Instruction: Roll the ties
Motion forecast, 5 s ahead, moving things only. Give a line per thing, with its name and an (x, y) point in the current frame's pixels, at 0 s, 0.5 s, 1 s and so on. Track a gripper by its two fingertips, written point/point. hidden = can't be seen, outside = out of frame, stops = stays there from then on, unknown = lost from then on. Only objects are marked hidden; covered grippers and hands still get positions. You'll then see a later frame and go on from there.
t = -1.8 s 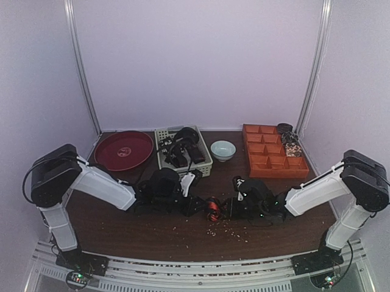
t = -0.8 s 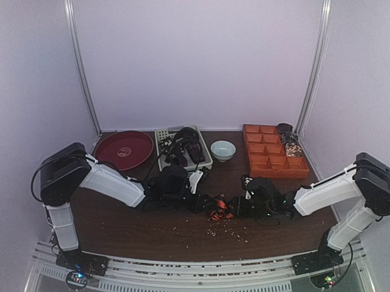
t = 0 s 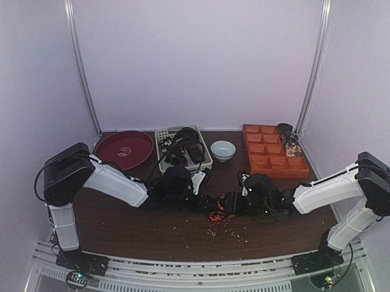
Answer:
orange and navy striped tie: (221, 210) (217, 210) (217, 210) (220, 210) (223, 210) (223, 210) (220, 210) (221, 209) (221, 208) (211, 209) (209, 208)
left gripper: (219, 204)/(218, 208) (205, 204)/(204, 207) (206, 209)/(204, 212) (214, 208)/(213, 212) (220, 207)/(218, 211) (221, 208)/(219, 212) (221, 208)/(220, 212) (222, 207)/(220, 212) (222, 207)/(220, 212) (215, 205)/(211, 215) (215, 203)/(208, 217)
right gripper: (218, 200)/(218, 207) (214, 201)/(215, 206) (219, 203)/(219, 207) (222, 203)/(223, 207) (226, 200)/(227, 205) (223, 201)/(224, 207) (218, 205)/(219, 211) (221, 204)/(221, 211) (224, 203)/(222, 210) (217, 203)/(216, 210) (216, 202)/(214, 210)

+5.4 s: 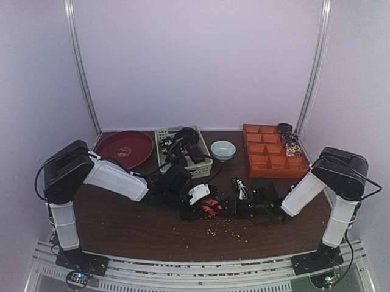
left gripper: (216, 203)/(208, 216) (216, 202)/(209, 215) (216, 202)/(209, 214) (214, 200)/(208, 212) (212, 199)/(207, 212) (211, 199)/(206, 212) (209, 200)/(203, 212) (200, 201)/(196, 213) (192, 202)/(189, 213) (201, 201)/(200, 210) (208, 200)/(210, 207)
right gripper: (216, 202)/(214, 210) (220, 200)/(222, 207) (227, 196)/(229, 200) (230, 199)/(231, 203) (233, 199)/(235, 204) (226, 195)/(227, 202) (209, 192)/(210, 203) (208, 195)/(208, 204) (207, 198)/(206, 206) (212, 199)/(211, 206) (218, 198)/(217, 205)

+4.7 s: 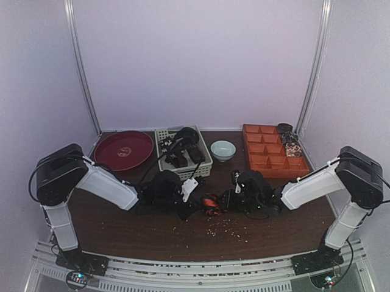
left gripper: (204, 201)/(203, 209) (213, 200)/(216, 206) (214, 199)/(218, 204) (215, 199)/(220, 204) (218, 199)/(222, 203) (215, 200)/(219, 203) (209, 204)/(213, 208) (205, 205)/(210, 208) (210, 203)/(214, 206) (219, 200)/(221, 205) (224, 198)/(225, 203)
right gripper: (215, 199)/(214, 206) (220, 197)/(219, 204) (220, 196)/(220, 203) (220, 196)/(220, 203) (219, 196)/(220, 203) (218, 196)/(219, 204) (214, 201)/(215, 208) (212, 203)/(213, 210) (215, 202)/(215, 209) (221, 199)/(220, 206) (223, 195)/(223, 201)

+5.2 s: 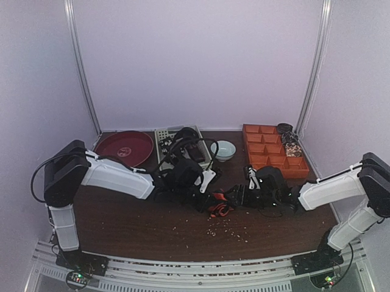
orange and navy striped tie: (219, 204) (220, 204) (218, 207) (221, 208) (221, 210) (222, 212) (224, 214) (225, 217) (227, 225) (226, 234) (222, 243)
left gripper: (225, 198)/(226, 203) (224, 198)/(225, 203) (213, 200)/(221, 206) (222, 201)/(229, 210) (222, 204)/(230, 213) (223, 206)/(231, 217) (224, 209)/(233, 220) (226, 214)/(233, 225) (229, 224)/(234, 235) (224, 233)/(227, 246) (215, 239)/(215, 252)
right gripper: (223, 193)/(224, 200) (220, 194)/(221, 201) (222, 199)/(221, 206) (225, 202)/(221, 212) (227, 204)/(220, 213) (228, 206)/(219, 215) (228, 209)/(217, 218) (229, 208)/(218, 216) (233, 198)/(231, 202) (231, 212)/(231, 215) (228, 233)/(225, 237)

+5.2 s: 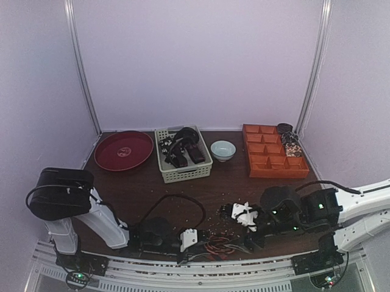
orange and navy striped tie: (220, 246) (215, 245) (213, 245) (213, 244) (212, 243) (209, 239) (216, 210) (252, 157) (262, 154) (261, 159) (261, 160)
left gripper: (211, 241)/(211, 254) (207, 241)/(206, 252) (206, 242)/(204, 251) (206, 242)/(204, 251) (205, 243)/(203, 251) (198, 243)/(194, 251) (192, 233)/(187, 236) (192, 217)/(189, 220) (189, 217)/(187, 219) (188, 219)/(186, 221) (188, 220)/(186, 223)
right gripper: (227, 241)/(223, 246) (213, 238)/(214, 251) (208, 237)/(209, 252) (208, 237)/(210, 251) (208, 237)/(209, 250) (205, 233)/(207, 245) (213, 204)/(214, 216) (250, 154)/(252, 163) (258, 153)/(263, 159) (255, 159)/(261, 165) (254, 161)/(261, 166)

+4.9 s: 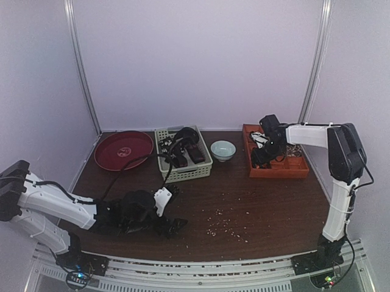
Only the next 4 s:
left gripper: (188, 220)/(186, 223) (188, 221)/(186, 223) (187, 220)/(185, 223) (187, 220)/(185, 222) (186, 217)/(184, 220) (185, 217)/(183, 219) (184, 208)/(182, 211) (176, 196)/(175, 199) (150, 182)/(149, 185)
right gripper: (254, 161)/(261, 166) (255, 162)/(261, 166) (255, 162)/(261, 166) (255, 162)/(261, 166) (253, 162)/(259, 167) (253, 161)/(259, 167) (249, 153)/(254, 159) (251, 148)/(254, 154) (271, 160)/(273, 164)

